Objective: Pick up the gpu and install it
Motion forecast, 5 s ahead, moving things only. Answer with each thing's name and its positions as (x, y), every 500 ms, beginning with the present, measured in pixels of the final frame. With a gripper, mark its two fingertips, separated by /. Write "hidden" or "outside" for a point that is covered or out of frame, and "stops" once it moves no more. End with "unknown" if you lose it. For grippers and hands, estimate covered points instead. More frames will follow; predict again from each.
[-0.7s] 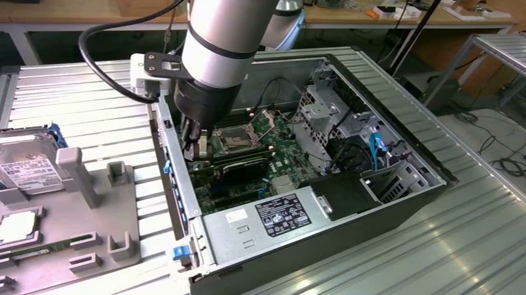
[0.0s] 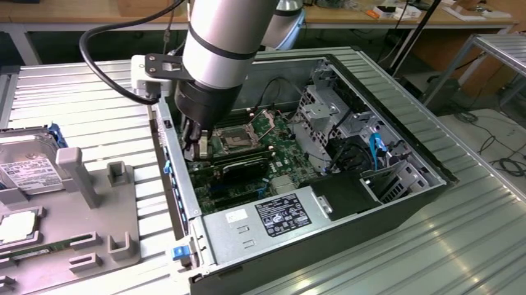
gripper: (184, 161)/(184, 161) (184, 162)/(185, 162) (184, 162)/(185, 162) (184, 158)/(184, 158) (184, 155)/(184, 155) (184, 151)/(184, 151) (194, 148)/(195, 148) (212, 146)/(212, 146) (217, 147)/(217, 147) (225, 149)/(225, 149) (236, 150)/(236, 150)

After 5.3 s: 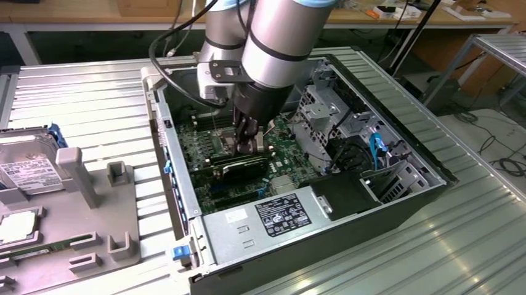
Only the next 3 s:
gripper: (237, 151)/(237, 152) (237, 156)/(237, 156) stops

